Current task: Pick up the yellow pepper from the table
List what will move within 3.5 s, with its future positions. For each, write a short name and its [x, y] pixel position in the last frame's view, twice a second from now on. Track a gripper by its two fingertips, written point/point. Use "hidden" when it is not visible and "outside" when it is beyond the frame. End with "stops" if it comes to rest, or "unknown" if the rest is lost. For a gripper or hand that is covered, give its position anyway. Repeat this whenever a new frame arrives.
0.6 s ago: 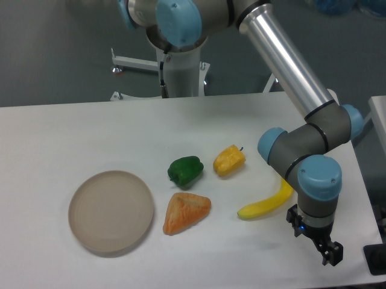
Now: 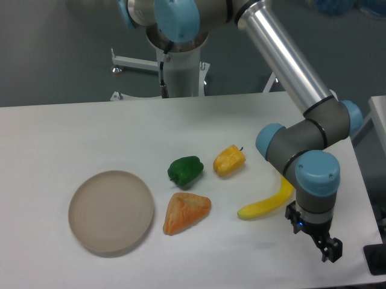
yellow pepper: [229, 161] [229, 161] [229, 161] [229, 161] [229, 161] [229, 161] [227, 160] [240, 167]
gripper: [327, 259]/[300, 233] [312, 230]/[286, 204] [272, 184]/[251, 160] [249, 166]/[229, 143] [239, 166]/[220, 143] [237, 167]/[218, 146] [235, 165]/[223, 152] [248, 170]/[236, 158]

